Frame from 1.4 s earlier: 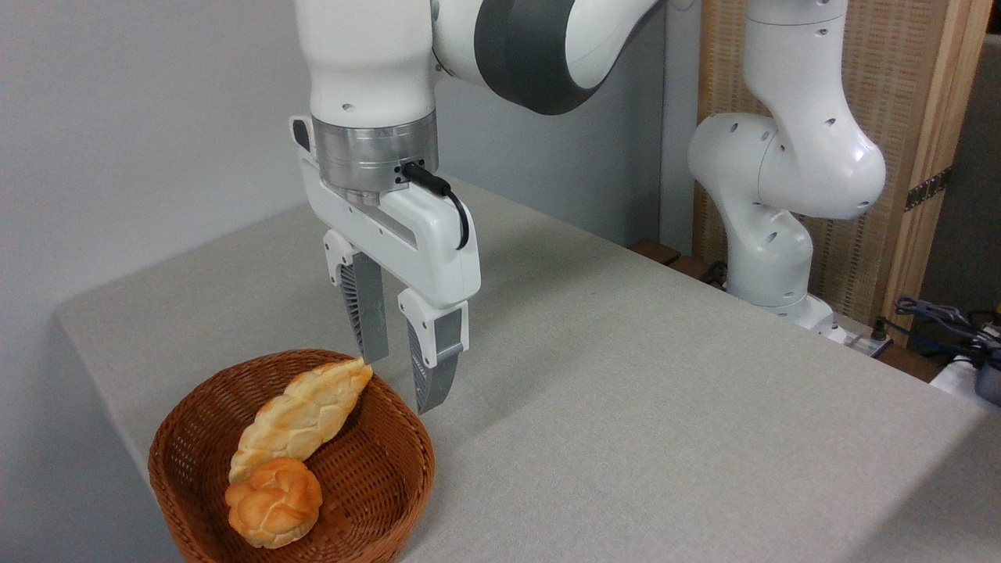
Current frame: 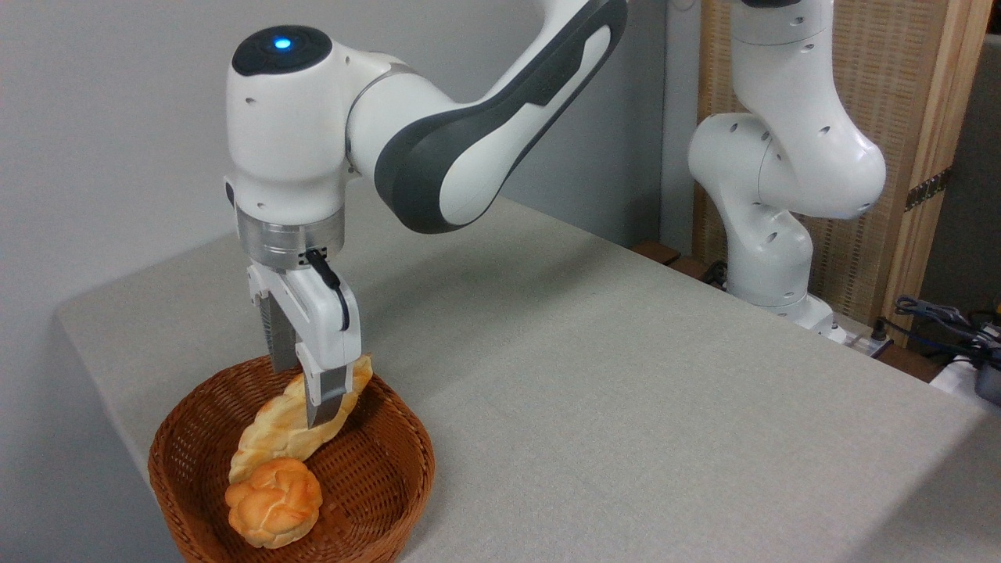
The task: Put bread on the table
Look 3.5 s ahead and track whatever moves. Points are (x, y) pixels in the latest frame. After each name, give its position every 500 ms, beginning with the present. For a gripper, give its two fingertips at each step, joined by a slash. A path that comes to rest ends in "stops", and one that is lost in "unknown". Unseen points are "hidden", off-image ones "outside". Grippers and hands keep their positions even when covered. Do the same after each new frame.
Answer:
long pale braided bread: (299, 418) (299, 418) (300, 418) (348, 376) (395, 334) (434, 326) (467, 339) (486, 347)
robot gripper: (283, 371)/(318, 425) (290, 381)/(315, 420) (297, 391)/(313, 414) (341, 347)/(358, 369) (386, 304)/(403, 324) (407, 287)/(429, 314) (412, 290)/(442, 326) (415, 291)/(450, 333)

